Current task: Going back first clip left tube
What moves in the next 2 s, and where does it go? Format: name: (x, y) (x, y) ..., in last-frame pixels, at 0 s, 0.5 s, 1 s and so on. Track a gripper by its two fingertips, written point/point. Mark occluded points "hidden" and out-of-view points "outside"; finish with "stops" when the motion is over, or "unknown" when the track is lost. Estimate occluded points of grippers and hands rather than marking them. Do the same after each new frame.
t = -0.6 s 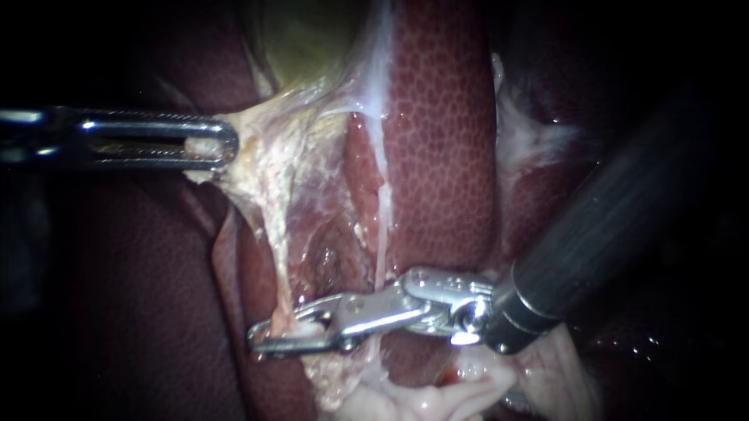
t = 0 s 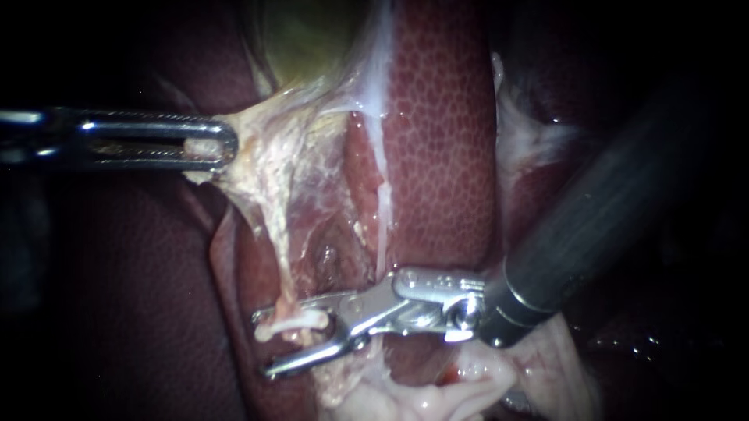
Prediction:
white surgical clip: (293, 324) (297, 312) (305, 319) (317, 319) (334, 318)
pale cystic duct tissue: (275, 210) (275, 210) (278, 213) (295, 217) (318, 222)
left gripper: (238, 139)/(232, 156) (240, 143)/(234, 159) (238, 142)/(232, 158) (259, 148)/(254, 164) (287, 156)/(281, 171)
right gripper: (254, 316)/(267, 374) (266, 272)/(282, 337) (372, 229)/(386, 298) (444, 202)/(460, 274) (446, 203)/(462, 276)

